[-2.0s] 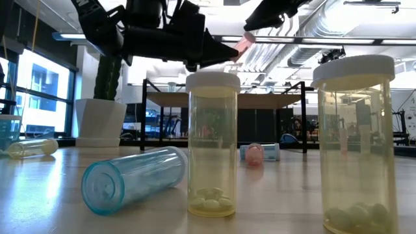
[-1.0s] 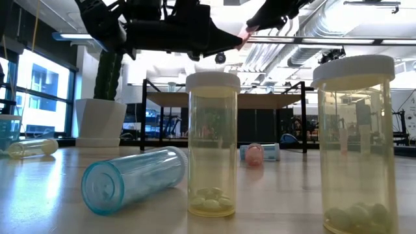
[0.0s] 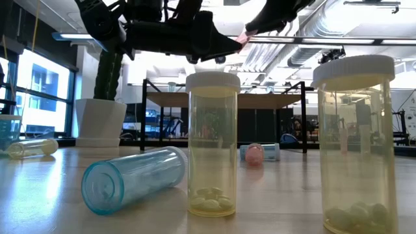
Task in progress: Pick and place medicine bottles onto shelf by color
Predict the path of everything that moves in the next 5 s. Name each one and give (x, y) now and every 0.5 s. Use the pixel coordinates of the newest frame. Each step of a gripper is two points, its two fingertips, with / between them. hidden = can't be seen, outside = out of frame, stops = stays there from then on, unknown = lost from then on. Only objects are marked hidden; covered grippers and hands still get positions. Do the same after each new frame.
pink medicine bottle: (244, 40) (247, 41) (247, 51) (246, 68) (245, 86) (245, 90) stops
robot's left gripper: (234, 49)/(239, 46) (211, 46)/(217, 45) (195, 46)/(199, 43) (195, 53)/(195, 50) (194, 50)/(194, 45) (194, 50)/(194, 46) (194, 50)/(194, 46) (194, 51)/(193, 47) (193, 54)/(192, 50) (181, 61)/(180, 55) (139, 71)/(137, 60)
robot's right gripper: (246, 31)/(246, 34) (247, 32)/(248, 34) (247, 45)/(249, 47) (242, 72)/(245, 73) (242, 83)/(244, 84) (243, 88)/(245, 89) (243, 89)/(246, 90) (239, 82)/(243, 84) (241, 58)/(244, 62) (254, 42)/(255, 48) (260, 48)/(262, 54)

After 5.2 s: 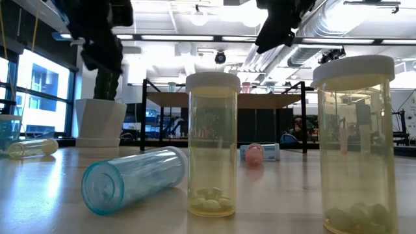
yellow medicine bottle: (32, 148) (32, 148) (32, 148) (32, 148) (32, 148) (32, 148) (32, 148) (32, 149) (32, 149) (32, 149) (62, 136)
robot's left gripper: (122, 74)/(121, 59) (97, 92)/(102, 85) (77, 112)/(84, 110) (62, 122)/(70, 125) (52, 125)/(61, 129) (50, 125)/(60, 129) (38, 137)/(48, 145) (39, 140)/(49, 147) (37, 145)/(46, 153) (39, 149)/(46, 156) (61, 144)/(63, 147)
robot's right gripper: (257, 45)/(258, 53) (255, 33)/(255, 42) (255, 34)/(255, 42) (255, 34)/(254, 42) (255, 34)/(254, 42) (255, 34)/(254, 42) (255, 34)/(254, 42) (255, 34)/(254, 42) (255, 34)/(254, 42) (254, 33)/(254, 41) (252, 31)/(252, 40)

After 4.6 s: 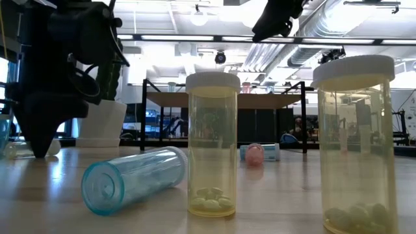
yellow medicine bottle: (32, 149) (70, 133) (162, 84) (218, 45) (231, 35) (236, 28) (236, 27) (236, 28) (236, 30) (232, 31) (221, 37)
robot's left gripper: (41, 150)/(46, 155) (73, 139)/(75, 142) (171, 93)/(173, 91) (226, 46)/(228, 42) (234, 38)/(237, 36) (238, 27)/(241, 26) (237, 28)/(240, 26) (237, 28)/(240, 27) (234, 34)/(239, 32) (201, 38)/(206, 37) (183, 56)/(188, 54)
robot's right gripper: (254, 33)/(253, 41) (251, 31)/(251, 39) (250, 24)/(248, 32) (254, 3)/(245, 14) (241, 2)/(234, 10) (238, 9)/(233, 17) (238, 12)/(234, 19) (236, 15)/(234, 20) (236, 17)/(234, 21) (231, 17)/(231, 21) (221, 31)/(223, 33)

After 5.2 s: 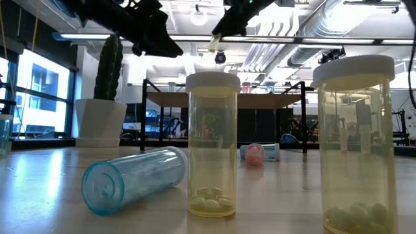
yellow medicine bottle: (215, 42) (205, 71) hidden hidden hidden hidden hidden hidden hidden hidden hidden
robot's left gripper: (176, 54)/(182, 53) (168, 57)/(174, 56) stops
robot's right gripper: (212, 35)/(214, 38) (204, 65)/(206, 67) (204, 79)/(206, 81) (201, 80)/(204, 82) (201, 83)/(203, 85) (201, 85)/(203, 87) (200, 86)/(203, 88) (206, 70)/(209, 73) (232, 65)/(235, 66) (247, 75)/(250, 75) (252, 84)/(256, 84)

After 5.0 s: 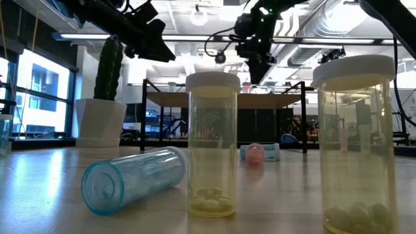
robot's right gripper: (252, 84)/(256, 84) (254, 89)/(258, 89) (252, 88)/(255, 89) (249, 88)/(253, 89) (253, 84)/(256, 84) (256, 60)/(259, 63) (268, 41)/(270, 45) (294, 48)/(297, 50) (317, 67)/(325, 68) (326, 91)/(338, 93) (326, 102)/(338, 103)

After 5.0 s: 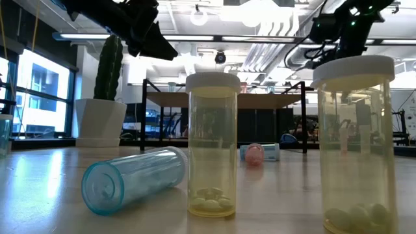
pink medicine bottle: (344, 140) (344, 140) (344, 140) (344, 140) (344, 140) (344, 140) (345, 140) (343, 133) (323, 96) (299, 61) (276, 52)
robot's right gripper: (326, 102)/(338, 103) (330, 118)/(343, 118) (332, 122)/(345, 122) (333, 122)/(346, 122) (332, 122)/(346, 122) (331, 124)/(345, 124) (334, 134)/(348, 135) (339, 134)/(348, 134) (323, 95)/(330, 95) (298, 53)/(304, 55) (271, 45)/(277, 47)

